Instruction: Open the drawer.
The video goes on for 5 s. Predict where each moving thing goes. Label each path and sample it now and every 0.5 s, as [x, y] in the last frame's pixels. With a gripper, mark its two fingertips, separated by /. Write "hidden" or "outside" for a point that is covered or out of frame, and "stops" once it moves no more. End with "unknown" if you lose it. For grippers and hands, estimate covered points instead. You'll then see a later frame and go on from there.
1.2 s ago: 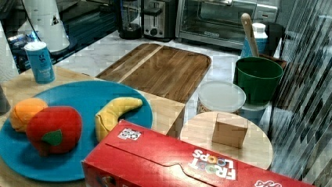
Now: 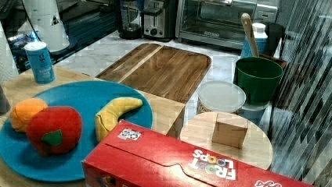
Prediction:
black robot gripper: outside outside [113, 52]/[136, 41] [118, 62]/[139, 51] [122, 72]/[142, 62] [113, 84]/[136, 74] [109, 89]/[132, 79] [108, 92]/[131, 82] [108, 94]/[133, 84] [114, 93]/[141, 85] [125, 91]/[153, 87]

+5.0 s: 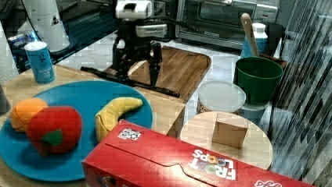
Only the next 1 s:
wooden drawer with black handle: [95, 125] [119, 98] [133, 81]
black robot gripper: [125, 91]/[153, 87] [147, 71]/[168, 69] [160, 59]/[177, 58]

